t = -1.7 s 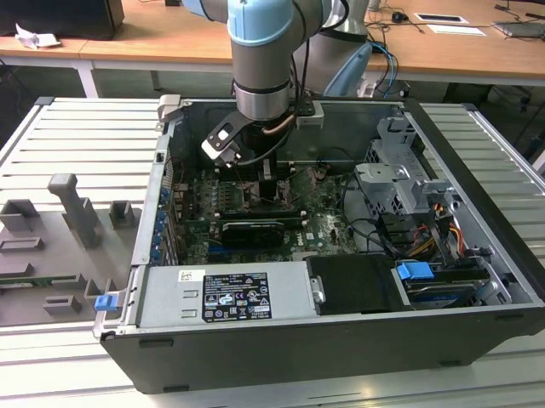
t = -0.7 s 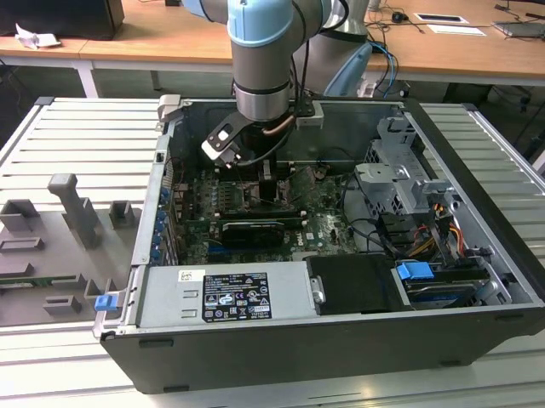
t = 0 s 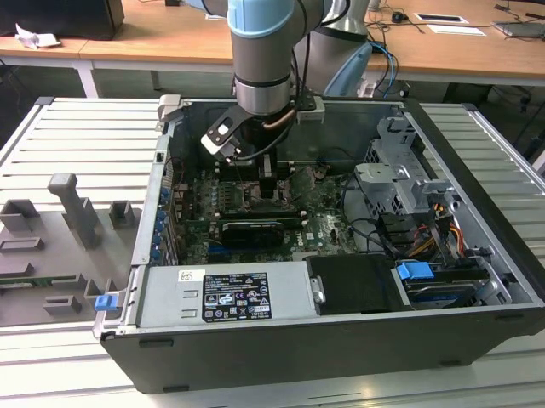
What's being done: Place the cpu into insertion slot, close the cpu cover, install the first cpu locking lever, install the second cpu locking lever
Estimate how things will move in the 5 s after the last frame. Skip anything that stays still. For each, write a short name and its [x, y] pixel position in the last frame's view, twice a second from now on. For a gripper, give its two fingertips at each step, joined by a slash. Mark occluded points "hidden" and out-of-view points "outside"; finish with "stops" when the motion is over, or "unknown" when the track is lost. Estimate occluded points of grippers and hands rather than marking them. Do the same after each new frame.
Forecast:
gripper: [268, 203]/[266, 188] [267, 194]/[267, 194] [268, 193]/[268, 193] [274, 182]/[274, 182] [284, 179]/[284, 179] [294, 177]/[294, 176] [301, 176]/[301, 176] [314, 176]/[313, 176] [324, 176]/[324, 175] [326, 177]/[325, 177] [321, 180]/[321, 180]

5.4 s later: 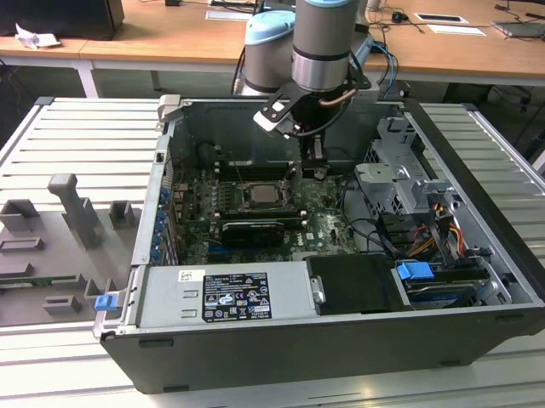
metal cpu socket cover: [289, 180] [278, 183] [271, 187] [267, 192] stops
gripper: [307, 180]/[307, 180] [292, 183]/[292, 182] [283, 187]/[283, 186] [274, 189]/[274, 188] [268, 189]/[268, 188] [264, 189]/[264, 189] [264, 185]/[264, 185] [265, 173]/[265, 173] [265, 167]/[265, 167] stops

